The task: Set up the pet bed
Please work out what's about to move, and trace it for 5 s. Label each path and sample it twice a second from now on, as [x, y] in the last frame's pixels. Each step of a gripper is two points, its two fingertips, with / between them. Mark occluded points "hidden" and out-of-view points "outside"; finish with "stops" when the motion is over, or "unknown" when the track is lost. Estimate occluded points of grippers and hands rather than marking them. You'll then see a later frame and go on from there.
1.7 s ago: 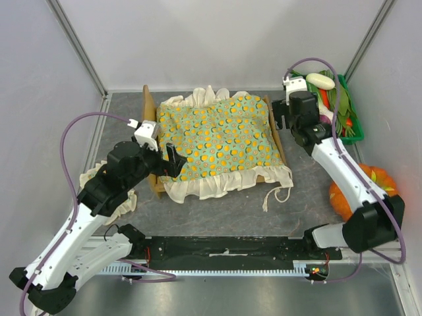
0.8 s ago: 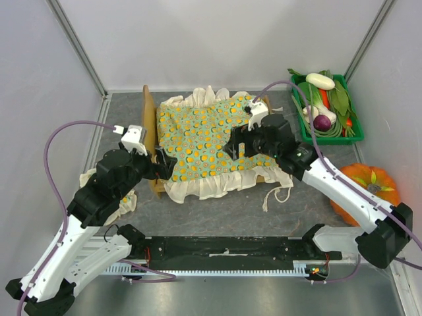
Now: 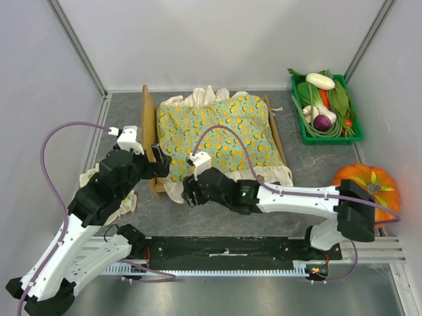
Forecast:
robot's left gripper: [147, 157]/[170, 157] [140, 160]/[164, 160] [128, 167]/[152, 165] [136, 175]/[158, 174] [157, 175]/[173, 177] [174, 169]/[186, 170] [175, 162]/[191, 165] [178, 160]/[185, 162] [173, 159]/[185, 163] [174, 164]/[183, 167] [180, 152]/[180, 152]
robot's right gripper: [183, 193]/[195, 186] [168, 187]/[180, 180] [175, 175]/[175, 175] [198, 144]/[198, 144] [202, 151]/[202, 151] [203, 150]/[203, 150] stops

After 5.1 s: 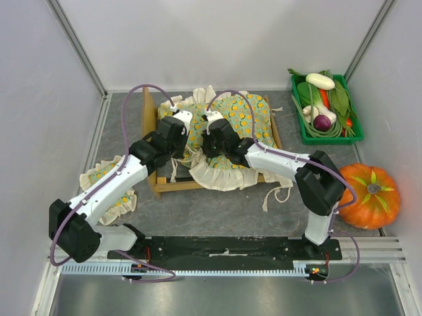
robot's left gripper: [180, 147]/[180, 147] [179, 143]/[179, 143] [178, 142]/[178, 142] [177, 143]/[177, 143] [177, 144]/[177, 144] [180, 145]/[180, 145] [179, 140]/[179, 140] [177, 143]/[177, 143] [173, 135]/[173, 135] [181, 145]/[181, 145] [172, 142]/[172, 142]
robot's right gripper: [204, 149]/[204, 149] [205, 149]/[213, 147] [179, 177]/[188, 176] [173, 169]/[181, 169] [180, 165]/[180, 165] [186, 153]/[186, 153] [191, 153]/[191, 153] [189, 149]/[189, 149] [189, 145]/[189, 145] [202, 138]/[202, 138] [200, 142]/[200, 142]

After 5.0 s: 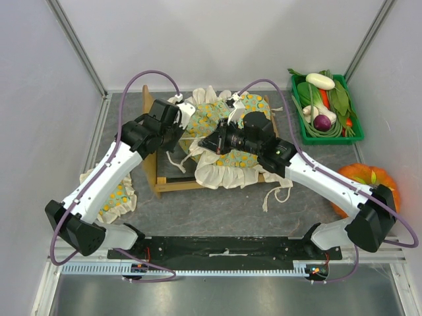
lemon-print mattress with ruffle and ties: [230, 137] [230, 137] [229, 136] [226, 137] [223, 138] [221, 140] [220, 141] [219, 138] [218, 133] [216, 126] [214, 121]
wooden pet bed frame: [212, 143] [212, 143] [212, 143] [212, 143] [212, 143] [212, 143] [212, 143] [211, 139] [210, 135] [209, 128] [208, 123]
robot's left gripper: [171, 141]/[171, 141] [177, 136]/[177, 136] [177, 154]/[177, 154] [184, 163]/[184, 163] [183, 176]/[183, 176] [166, 172]/[177, 177] [150, 157]/[169, 162] [137, 163]/[161, 164] [145, 164]/[168, 165] [143, 158]/[167, 157] [136, 157]/[161, 155]
robot's right gripper: [200, 142]/[200, 142] [200, 142]/[200, 142] [196, 147]/[196, 147] [197, 153]/[197, 153] [197, 172]/[197, 172] [192, 184]/[192, 184] [189, 190]/[190, 189] [198, 191]/[200, 190] [201, 178]/[202, 178] [200, 185]/[208, 181] [190, 190]/[199, 184]

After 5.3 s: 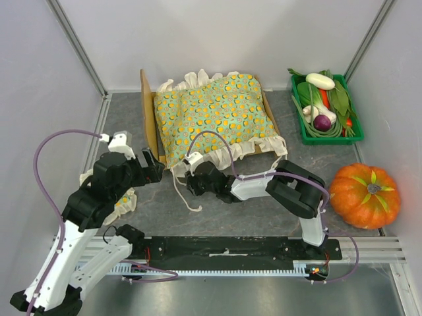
robot's left gripper: [141, 168]/[163, 165] [146, 184]/[165, 179] [159, 189]/[172, 184] [173, 200]/[182, 194] [180, 201]/[187, 195] [183, 200]/[187, 197] [186, 201]/[187, 200] [187, 202]/[187, 202] [183, 198]/[183, 198] [178, 197]/[178, 197] [176, 196]/[176, 196]
robot's right gripper: [188, 186]/[191, 184] [193, 199]/[193, 199] [194, 206]/[194, 206] [194, 207]/[194, 207] [190, 209]/[190, 209] [187, 210]/[187, 210] [187, 209]/[187, 209] [187, 207]/[187, 207] [188, 206]/[192, 203] [173, 176]/[177, 174] [170, 180]/[177, 175]

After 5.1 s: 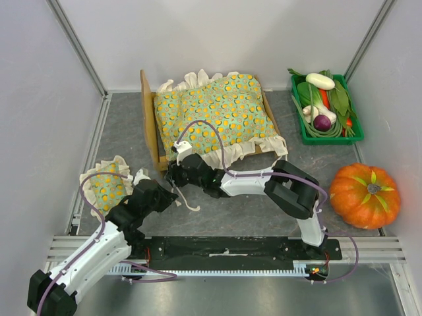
robot's left gripper: [176, 196]/[176, 196] [175, 196]/[175, 196] [172, 192]/[172, 192] [169, 192]/[169, 192] [170, 185]/[170, 185] [174, 178]/[174, 178] [174, 175]/[174, 175] [174, 167]/[174, 167] [175, 170]/[175, 170] [180, 172]/[180, 172] [182, 173]/[182, 173]
robot's right gripper: [166, 177]/[173, 173] [169, 174]/[170, 174] [176, 176]/[176, 176] [177, 173]/[177, 173] [180, 178]/[180, 178] [181, 181]/[181, 181] [180, 184]/[180, 184] [179, 183]/[179, 183] [173, 179]/[173, 179] [176, 182]/[180, 178] [180, 179]/[186, 172]

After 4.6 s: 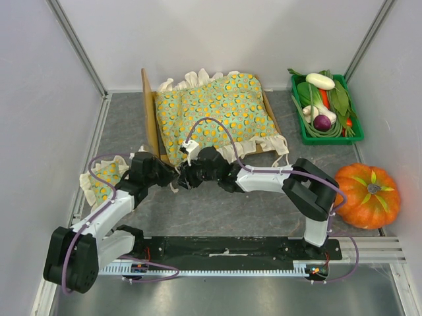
robot's left gripper: [181, 171]/[181, 171] [182, 173]/[182, 173] [182, 173]/[182, 173] [182, 173]/[182, 173] [182, 173]/[182, 173] [182, 173]/[182, 173] [181, 173]/[181, 173] [168, 180]/[175, 174] [166, 190]/[172, 186] [166, 189]/[172, 185] [173, 184]/[173, 184]
robot's right gripper: [177, 183]/[182, 178] [184, 176]/[189, 171] [186, 176]/[188, 175] [185, 177]/[188, 175] [185, 177]/[187, 175] [182, 180]/[184, 177] stops

